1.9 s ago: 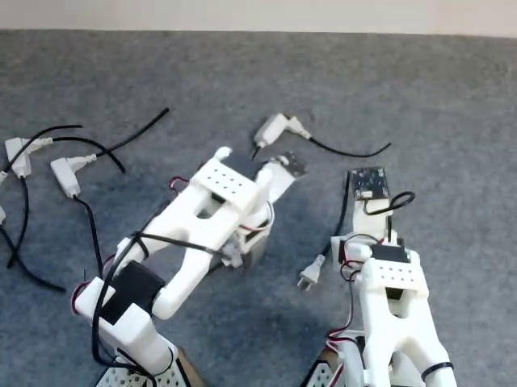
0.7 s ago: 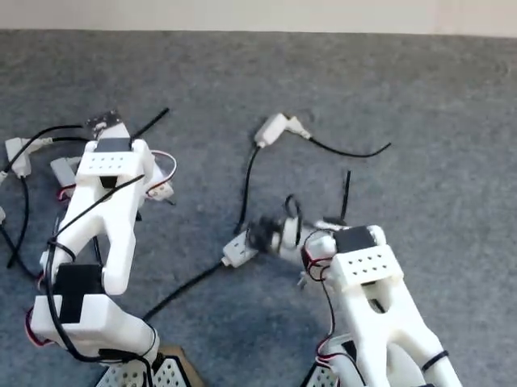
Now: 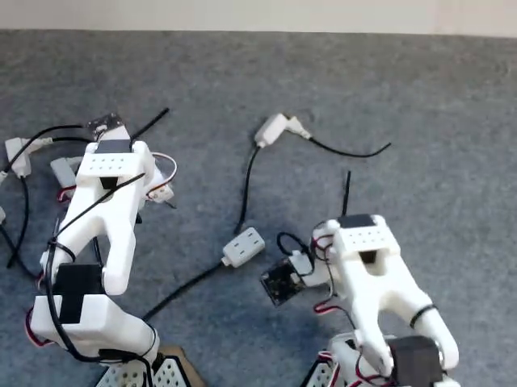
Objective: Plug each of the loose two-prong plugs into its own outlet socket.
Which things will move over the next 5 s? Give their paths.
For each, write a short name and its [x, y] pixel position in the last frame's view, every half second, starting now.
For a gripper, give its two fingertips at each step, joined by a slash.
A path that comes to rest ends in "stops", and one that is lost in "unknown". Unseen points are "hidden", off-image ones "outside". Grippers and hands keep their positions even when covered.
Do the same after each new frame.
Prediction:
white two-prong plug with black cord: hidden [311, 273] hidden [302, 260] [303, 220] [286, 213] [263, 217] [246, 221] [247, 222] hidden hidden
left gripper: [139, 221]/[174, 207] [145, 225]/[180, 212] [145, 225]/[182, 213] [145, 225]/[183, 213] [120, 171]/[185, 155] [128, 177]/[200, 163] [147, 201]/[219, 192] [161, 221]/[233, 216] [163, 224]/[235, 217] [135, 220]/[199, 200] [129, 220]/[191, 198]
right gripper: [322, 275]/[309, 256] [320, 273]/[309, 261] [308, 269]/[313, 259] [303, 268]/[313, 258] [292, 235]/[306, 223] [273, 229]/[287, 216] [252, 232]/[265, 218] [235, 232]/[248, 219] [236, 231]/[249, 219] [235, 226]/[246, 215] [244, 233]/[250, 220]

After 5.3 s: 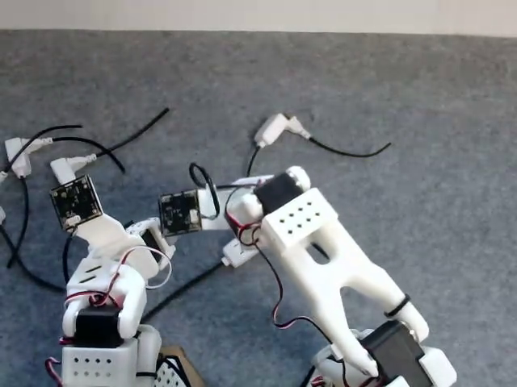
white two-prong plug with black cord: hidden hidden [271, 251] [271, 251] [271, 251] [271, 251] [275, 251] [277, 247] [271, 228] [264, 211] [257, 208]
left gripper: [131, 222]/[192, 200] [131, 222]/[192, 200] [131, 222]/[192, 200] [131, 222]/[192, 200] [131, 222]/[192, 200] [131, 222]/[192, 200] [131, 222]/[192, 201] [133, 221]/[195, 202] [142, 215]/[208, 206] [154, 211]/[223, 213] [179, 220]/[250, 232]
right gripper: [250, 239]/[254, 225] [259, 242]/[262, 224] [264, 244]/[274, 226] [264, 244]/[285, 235] [260, 244]/[283, 237] [260, 246]/[282, 240] [266, 246]/[283, 242] [270, 242]/[283, 238] [262, 219]/[275, 215] [254, 200]/[268, 195] [249, 194]/[263, 192]

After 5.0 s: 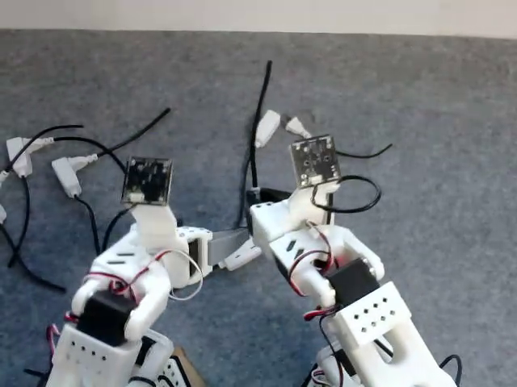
white two-prong plug with black cord: [257, 208] [245, 218] [255, 214] [257, 210] [252, 204] hidden hidden hidden hidden hidden hidden
left gripper: [179, 220]/[250, 232] [189, 217]/[255, 233] [186, 215]/[254, 226] [173, 212]/[241, 216] [128, 207]/[190, 189] [117, 220]/[176, 198] [106, 233]/[162, 206] [102, 239]/[156, 210] stops
right gripper: [249, 194]/[263, 192] [237, 210]/[250, 205] [251, 218]/[262, 210] [256, 219]/[267, 211] [249, 214]/[259, 204] [247, 224]/[252, 213] [245, 235]/[244, 222] [245, 241]/[241, 227] [246, 243]/[242, 230] [244, 243]/[240, 229] [240, 243]/[237, 228]

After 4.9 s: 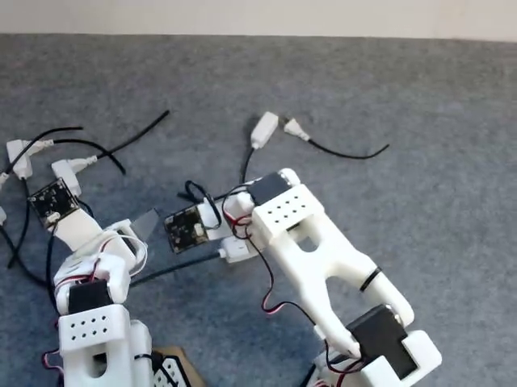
white two-prong plug with black cord: hidden hidden [237, 239] hidden [326, 225] [322, 222] [306, 211] [290, 200] [280, 205] [259, 197] [241, 198]
left gripper: [102, 239]/[156, 210] [102, 239]/[156, 210] [102, 239]/[155, 210] [102, 239]/[155, 210] [102, 239]/[155, 210] [105, 235]/[162, 210] [114, 226]/[178, 208] [123, 217]/[194, 207] [165, 211]/[243, 222] [163, 211]/[243, 220] [173, 221]/[246, 233]
right gripper: [242, 243]/[238, 228] [233, 244]/[232, 228] [243, 235]/[248, 223] [286, 220]/[298, 212] [318, 223]/[331, 218] [312, 218]/[325, 213] [294, 204]/[309, 198] [276, 189]/[292, 184] [266, 191]/[282, 186] [248, 183]/[262, 179] [229, 185]/[244, 181]

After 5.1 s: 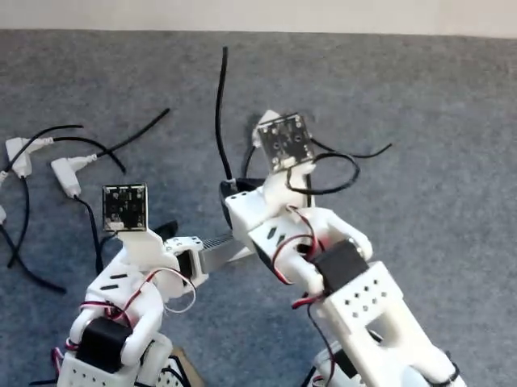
white two-prong plug with black cord: [238, 198] [245, 214] hidden hidden hidden hidden hidden hidden hidden hidden hidden
left gripper: [175, 223]/[247, 236] [166, 217]/[239, 226] [159, 217]/[233, 221] [150, 218]/[224, 218] [151, 221]/[223, 223] [158, 223]/[229, 230] [161, 224]/[231, 234] [164, 225]/[233, 238] [156, 225]/[224, 230] [148, 226]/[215, 223] [148, 226]/[215, 223]
right gripper: [225, 185]/[240, 181] [236, 202]/[251, 197] [244, 222]/[258, 215] [250, 215]/[264, 209] [246, 208]/[261, 202] [240, 215]/[254, 208] [239, 223]/[253, 216] [239, 232]/[252, 223] [242, 233]/[255, 225] [245, 235]/[258, 227] [247, 239]/[260, 232]

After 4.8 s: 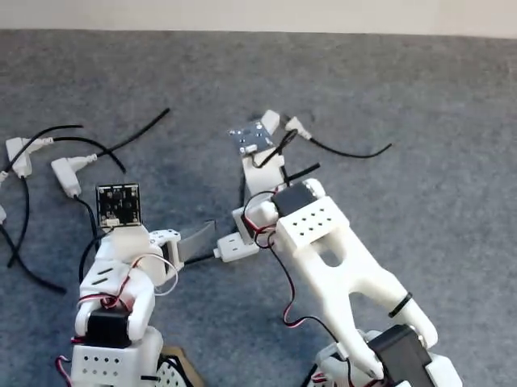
white two-prong plug with black cord: hidden hidden hidden hidden [254, 237] [254, 237] [254, 237] hidden hidden [96, 139] hidden
white outlet socket with black cord: [237, 244] [238, 245] [240, 248] [241, 248] [241, 248] [242, 248] [242, 248] [211, 226] [135, 172] [100, 160] hidden
left gripper: [148, 226]/[215, 223] [148, 226]/[215, 223] [148, 226]/[215, 223] [143, 208]/[215, 207] [138, 191]/[214, 192] [178, 210]/[235, 220] [225, 238]/[259, 256] [201, 218]/[229, 230] [126, 164]/[148, 162] [84, 141]/[114, 132] [71, 101]/[131, 84]
right gripper: [246, 239]/[259, 231] [247, 239]/[260, 232] [249, 241]/[262, 234] [266, 196]/[296, 190] [284, 152]/[330, 146] [324, 187]/[383, 187] [353, 245]/[417, 248] [345, 250]/[405, 250] [338, 247]/[399, 244] [338, 247]/[398, 244] [334, 247]/[394, 243]

